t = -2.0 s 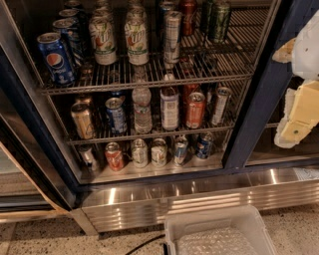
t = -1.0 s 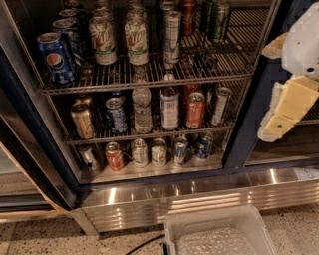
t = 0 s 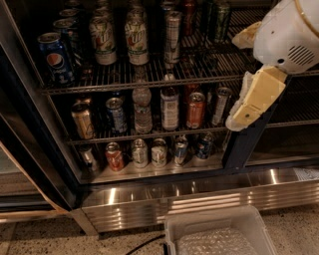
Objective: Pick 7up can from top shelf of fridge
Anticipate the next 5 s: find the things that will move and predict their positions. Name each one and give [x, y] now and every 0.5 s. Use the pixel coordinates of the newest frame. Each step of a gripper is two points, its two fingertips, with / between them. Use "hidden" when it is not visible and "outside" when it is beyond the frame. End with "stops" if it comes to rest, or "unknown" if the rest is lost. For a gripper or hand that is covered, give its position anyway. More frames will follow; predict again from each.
white gripper with yellow fingers: [229, 126]/[233, 41] [222, 127]/[228, 44] [200, 129]/[214, 51] [184, 125]/[203, 50] [167, 120]/[192, 49] [152, 115]/[184, 48] [142, 109]/[179, 48] [137, 101]/[178, 46] [133, 97]/[176, 45] [131, 94]/[175, 44] [129, 89]/[176, 42]

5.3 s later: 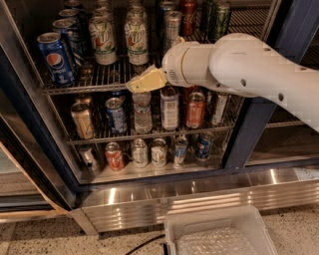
white gripper with yellow fingers: [128, 86]/[177, 40] [125, 81]/[170, 40] [122, 75]/[162, 39] [117, 74]/[163, 36] [115, 70]/[161, 32] [113, 66]/[156, 30] [112, 63]/[154, 30] [113, 61]/[153, 30] [115, 59]/[153, 30] [116, 57]/[152, 30] [118, 53]/[150, 31]

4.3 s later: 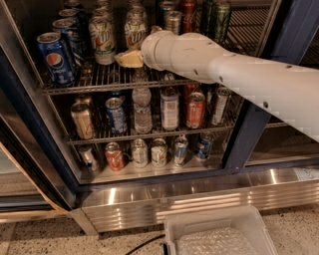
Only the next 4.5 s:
white 7up can: [137, 40] [137, 40] [136, 40] [135, 40] [134, 41] [135, 41] [138, 43] [138, 41] [138, 38] [140, 34]
white gripper with yellow fingers: [116, 58]/[153, 29] [118, 54]/[150, 31] [120, 51]/[148, 32] [121, 48]/[146, 32] [120, 48]/[145, 33] [121, 48]/[146, 33] [123, 49]/[150, 34] [122, 46]/[150, 31] [122, 43]/[151, 28] [123, 39]/[154, 24]

